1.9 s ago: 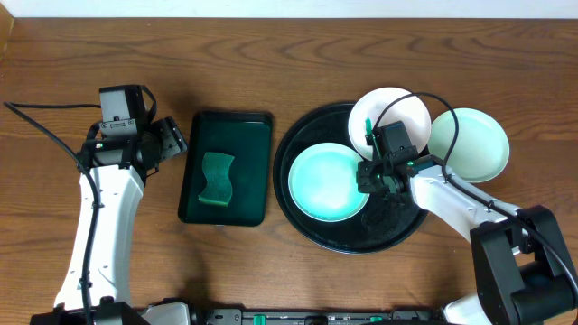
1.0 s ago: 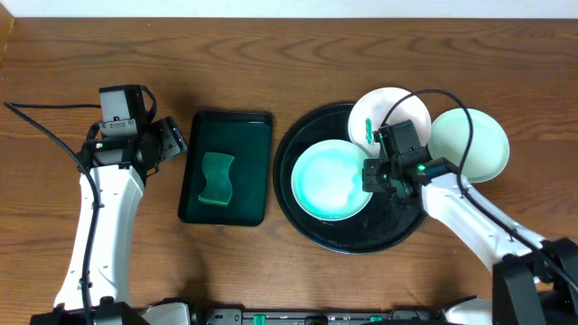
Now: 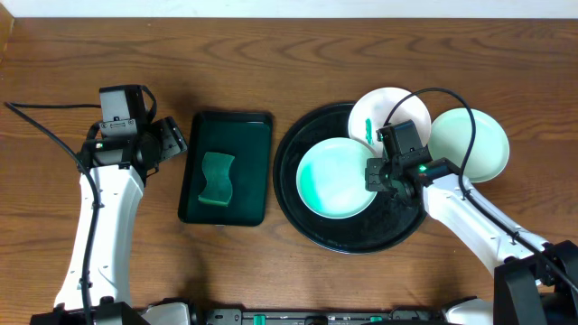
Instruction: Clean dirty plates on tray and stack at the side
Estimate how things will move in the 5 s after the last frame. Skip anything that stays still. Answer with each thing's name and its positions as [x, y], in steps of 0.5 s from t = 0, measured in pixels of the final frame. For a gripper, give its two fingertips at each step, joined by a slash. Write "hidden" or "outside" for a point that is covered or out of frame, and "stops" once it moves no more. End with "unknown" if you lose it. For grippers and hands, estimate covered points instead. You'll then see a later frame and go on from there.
mint green plate: [338, 178] [338, 179] [332, 167] [316, 143] [264, 145] [252, 135] [248, 124] [244, 117] [233, 108] [217, 100] [215, 99]
robot's right gripper: [376, 172]/[376, 172] [377, 175]/[377, 175] [375, 165]/[375, 165] [354, 142]/[354, 142] [304, 140]/[304, 140] [292, 130]/[292, 130] [291, 119]/[291, 119] [288, 113]/[288, 113] [275, 97]/[275, 97] [253, 90]/[253, 90] [247, 91]/[247, 91]

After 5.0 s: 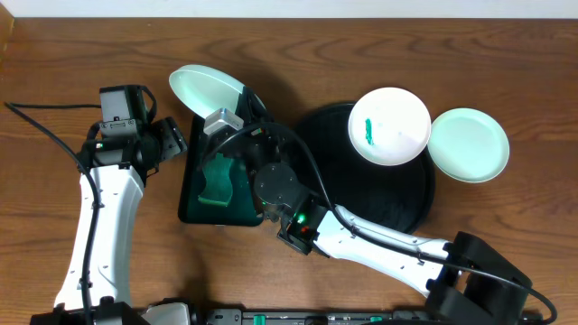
mint green plate: [215, 99] [217, 99] [216, 97] [216, 97] [216, 98] [217, 98] [221, 107] [231, 113] [252, 112] [329, 92] [432, 98]
robot's right gripper: [247, 91]/[247, 91] [247, 91]/[247, 91] [248, 89]/[248, 89] [248, 89]/[248, 89] [248, 90]/[248, 90] [248, 90]/[248, 90] [249, 94]/[249, 94] [269, 112]/[269, 112] [291, 104]/[291, 104] [374, 86]/[374, 86] [486, 118]/[486, 118]

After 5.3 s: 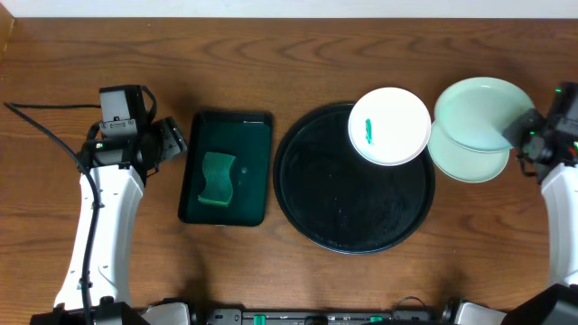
mint green plate: [485, 114] [487, 131] [488, 144] [485, 144] [478, 142] [472, 141] stops
robot's right gripper: [529, 135]/[529, 135] [544, 153]/[544, 153] [525, 167]/[525, 167] [510, 168]/[515, 173] [487, 155]/[505, 171] [468, 148]/[486, 160] [353, 160]/[372, 155] [285, 186]/[304, 172] [276, 215]/[289, 206] [282, 220]/[290, 214] [283, 218]/[288, 214]

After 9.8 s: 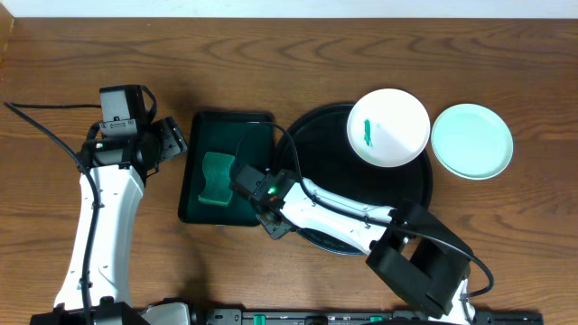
white plate with green smear: [388, 128] [387, 128] [385, 128] [384, 128] [384, 128] [384, 128] [380, 130] [374, 145] [359, 163] [353, 170] [353, 170]
robot's right gripper: [284, 219]/[285, 219] [278, 223]/[283, 219] [295, 189]/[310, 183] [408, 129]/[423, 130] [420, 121]/[434, 122] [415, 123]/[428, 123] [418, 129]/[418, 129] [413, 146]/[413, 146] [393, 165]/[393, 165] [388, 173]/[392, 173] [380, 171]/[397, 174]

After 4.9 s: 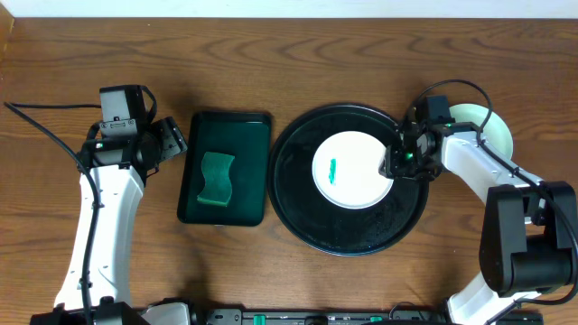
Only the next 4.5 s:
robot's left gripper: [141, 148]/[174, 134] [141, 148]/[174, 134] [150, 149]/[188, 130] [166, 178]/[201, 159] [206, 157]/[231, 154] [212, 168]/[234, 166] [209, 172]/[229, 170] [210, 174]/[228, 172] [211, 177]/[229, 175] [212, 178]/[228, 177]

